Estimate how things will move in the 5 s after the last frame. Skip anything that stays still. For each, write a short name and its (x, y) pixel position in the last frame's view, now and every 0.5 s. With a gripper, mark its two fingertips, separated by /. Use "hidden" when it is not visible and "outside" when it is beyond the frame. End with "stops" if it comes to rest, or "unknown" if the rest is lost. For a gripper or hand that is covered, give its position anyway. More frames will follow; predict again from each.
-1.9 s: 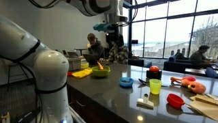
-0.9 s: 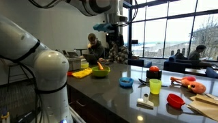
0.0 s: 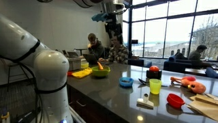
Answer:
gripper: (119, 41)/(112, 40) (105, 15)/(98, 16) (93, 17)/(86, 20) (93, 18)/(86, 21) (90, 16)/(83, 19) (79, 5)/(71, 9) outside outside (35, 1)/(29, 9) (36, 3)/(30, 11) (56, 15)/(51, 22)

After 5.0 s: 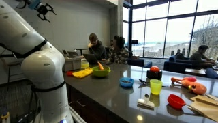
gripper: (56, 15)/(51, 22) (71, 24)/(66, 30) (62, 31)/(56, 36) (64, 37)/(58, 41) (68, 38)/(62, 42) (72, 41)/(66, 44) (84, 46)/(78, 49) (83, 51)/(76, 53) (77, 55)/(70, 56) (78, 60)/(71, 59) (80, 65)/(72, 63)

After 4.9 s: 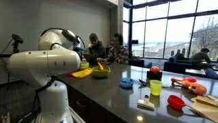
gripper: (79, 64)/(72, 63) (80, 66)/(73, 65) (81, 69)/(74, 67) (78, 69)/(71, 65) (80, 67)/(74, 64) (84, 66)/(77, 64) (83, 66)/(77, 64) (87, 69)/(81, 68) (89, 71)/(83, 71) (87, 72)/(81, 71) (85, 73)/(80, 72)

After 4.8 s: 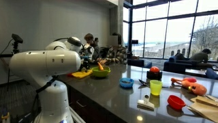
yellow cloth: (82, 73) (82, 73) (82, 73) (84, 73) (85, 72) (86, 69) (89, 63) (94, 63) (97, 63) (98, 59) (101, 58)
orange toy carrot: (100, 67) (100, 67) (100, 67) (100, 67) (100, 67) (100, 67) (100, 67) (103, 66) (104, 66) (106, 66) (107, 67)
gripper: (85, 72)/(80, 71) (85, 73)/(80, 72) (84, 74)/(81, 73) (83, 73)/(82, 73) (86, 72)/(86, 72) (89, 66)/(88, 66) (89, 58)/(88, 58) (93, 58)/(93, 58) (98, 58)/(97, 58) (98, 54)/(97, 54) (101, 53)/(100, 53)

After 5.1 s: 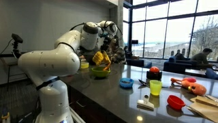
yellow cloth: (101, 58) (103, 57) (104, 57) (107, 60) (110, 64) (112, 64) (115, 63) (116, 62) (116, 62) (122, 62) (125, 64)
gripper: (101, 53)/(100, 53) (103, 53)/(103, 53) (104, 50)/(103, 50) (108, 52)/(107, 52) (109, 60)/(109, 60) (113, 64)/(112, 63) (116, 61)/(116, 61) (116, 57)/(115, 57) (115, 57)/(115, 57) (121, 58)/(120, 58) (126, 58)/(125, 58)

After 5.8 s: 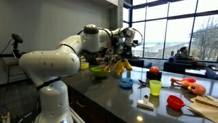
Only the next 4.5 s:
yellow cloth: (122, 67) (120, 70) (121, 72) (124, 71) (125, 72) (125, 72) (125, 73) (126, 74) (129, 76) (130, 76)
gripper: (122, 62)/(121, 62) (119, 65)/(119, 65) (120, 67)/(120, 67) (124, 68)/(124, 68) (125, 69)/(125, 68) (124, 69)/(124, 69) (121, 72)/(121, 72) (122, 74)/(122, 74) (128, 77)/(128, 77) (129, 77)/(129, 77)

